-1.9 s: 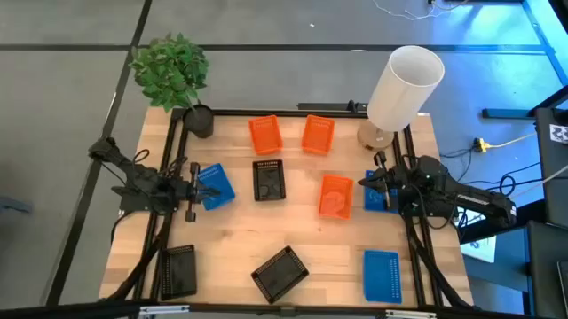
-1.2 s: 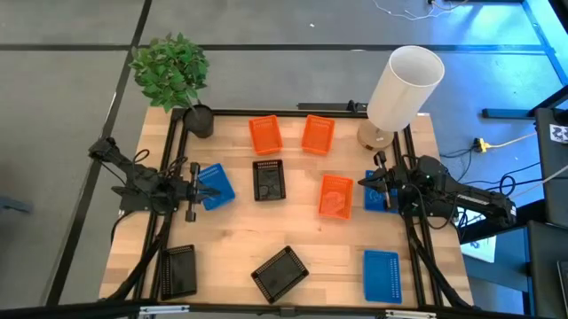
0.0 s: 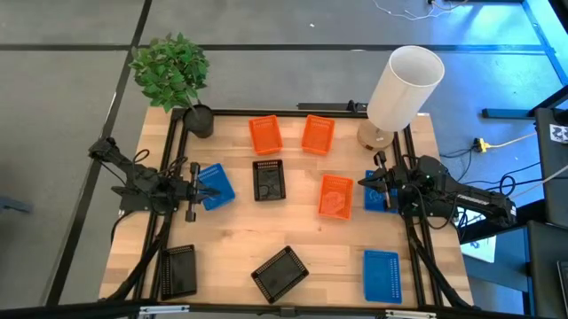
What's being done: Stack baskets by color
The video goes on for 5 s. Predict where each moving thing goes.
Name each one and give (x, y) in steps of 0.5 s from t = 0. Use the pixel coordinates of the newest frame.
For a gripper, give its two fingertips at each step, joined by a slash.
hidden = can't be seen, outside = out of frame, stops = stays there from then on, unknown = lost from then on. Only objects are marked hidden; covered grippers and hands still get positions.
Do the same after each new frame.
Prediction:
robot's left gripper: (220, 193)/(220, 193) (208, 171)/(208, 172) (211, 161)/(211, 162) (217, 179)/(217, 180) (221, 189)/(221, 190) (223, 187)/(225, 190) (228, 201)/(230, 203) (230, 208)/(232, 209) (228, 207)/(231, 210) (227, 202)/(230, 207) (227, 200)/(231, 204)

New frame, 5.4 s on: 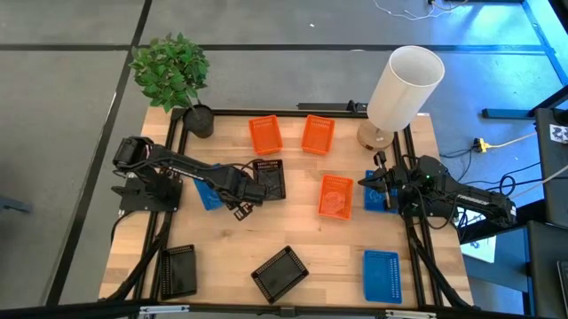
blue plastic basket: (214, 186) (214, 186) (214, 186) (214, 186) (215, 185) (217, 182) (221, 171) (220, 167) (215, 165) stops
robot's left gripper: (229, 196)/(232, 200) (229, 197)/(232, 201) (230, 198)/(233, 203) (232, 202)/(234, 204) (231, 202)/(231, 202) (237, 193)/(237, 193) (244, 184)/(244, 184) (241, 182)/(241, 182) (235, 180)/(235, 180) (230, 179)/(230, 179) (230, 179)/(230, 179)
robot's right gripper: (358, 182)/(358, 182) (358, 182)/(358, 182) (358, 182)/(358, 182) (358, 182)/(358, 182) (358, 182)/(358, 182) (358, 182)/(358, 182) (358, 182)/(358, 181) (370, 173)/(370, 173) (379, 173)/(379, 173) (384, 172)/(385, 172) (380, 172)/(382, 172)

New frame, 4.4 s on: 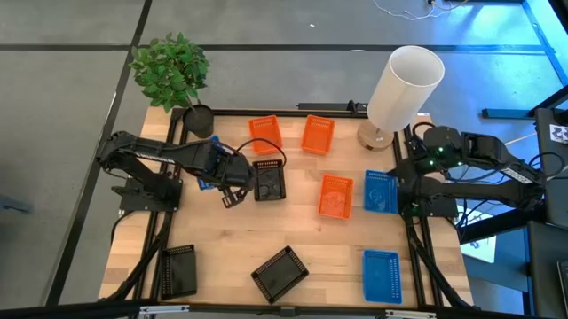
blue plastic basket: (211, 163) (212, 162) (212, 162) (213, 161) (213, 161) (213, 161) (213, 161) (213, 162) (213, 167) (213, 176) (218, 190)
robot's left gripper: (230, 179)/(230, 179) (230, 179)/(230, 179) (230, 179)/(230, 179) (230, 179)/(230, 179) (230, 179)/(230, 179) (230, 179)/(230, 179) (230, 179)/(230, 179) (230, 180)/(230, 180) (230, 180)/(230, 180) (231, 192)/(231, 192) (243, 219)/(243, 219)
robot's right gripper: (385, 174)/(386, 174) (380, 172)/(382, 172) (374, 166)/(376, 167) (371, 169)/(375, 169) (373, 178)/(379, 178) (367, 177)/(373, 176) (366, 182)/(372, 181) (362, 187)/(368, 187) (364, 188)/(370, 187) (364, 187)/(369, 186) (359, 185)/(365, 183)

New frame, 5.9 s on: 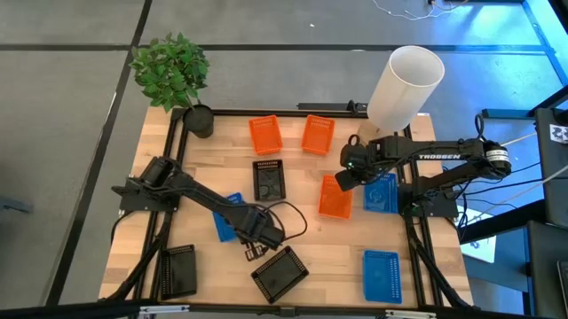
blue plastic basket: (381, 191) (381, 191) (381, 191) (383, 191) (385, 191) (385, 191) (381, 191) (371, 182) (352, 169) (331, 165) (304, 163)
robot's left gripper: (247, 234)/(247, 234) (247, 232)/(249, 237) (247, 225)/(249, 229) (249, 213)/(251, 217) (250, 211)/(252, 215) (250, 210)/(252, 215) (249, 210)/(251, 214) (248, 210)/(250, 214) (247, 201)/(247, 206) (252, 193)/(251, 198) (261, 184)/(260, 189)
robot's right gripper: (351, 180)/(356, 178) (351, 181)/(356, 178) (364, 188)/(369, 186) (364, 192)/(370, 191) (363, 196)/(368, 195) (367, 200)/(372, 199) (362, 204)/(362, 204) (360, 195)/(360, 195) (343, 180)/(343, 180) (333, 188)/(333, 188) (317, 181)/(317, 181)

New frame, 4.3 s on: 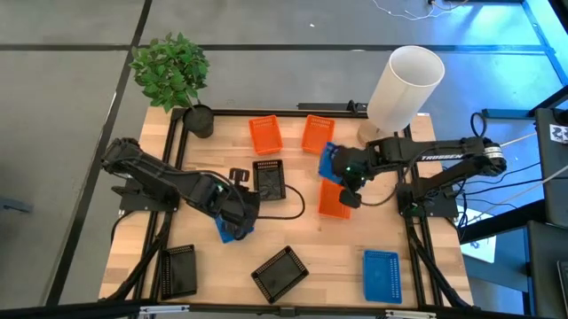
blue plastic basket: (342, 166) (315, 164) (288, 162) (262, 160) (239, 175) (233, 198) (234, 210) (232, 211) (229, 212) (228, 212) (234, 208)
robot's left gripper: (249, 198)/(248, 203) (259, 187)/(258, 192) (251, 178)/(251, 184) (217, 166)/(217, 172) (196, 160)/(196, 165) (192, 158)/(192, 164) stops
robot's right gripper: (339, 185)/(339, 185) (325, 185)/(325, 185) (296, 181)/(296, 181) (259, 183)/(259, 183) (228, 196)/(228, 196) (220, 218)/(220, 218) (226, 223)/(226, 223) (226, 221)/(227, 220) (226, 218)/(226, 218) (223, 211)/(223, 210) (231, 207)/(231, 207)

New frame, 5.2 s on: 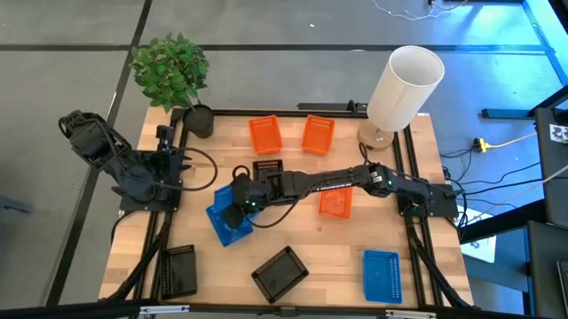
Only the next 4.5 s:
blue plastic basket: (236, 206) (233, 209) (230, 212) (229, 214) (229, 214) (229, 216) (230, 219) (228, 219) stops
robot's right gripper: (230, 208)/(232, 206) (226, 211)/(228, 209) (231, 217)/(233, 215) (245, 202)/(246, 200) (255, 205)/(256, 203) (249, 217)/(250, 215) (245, 215)/(246, 213) (236, 216)/(237, 213) (237, 205)/(237, 203) (279, 182)/(280, 180)

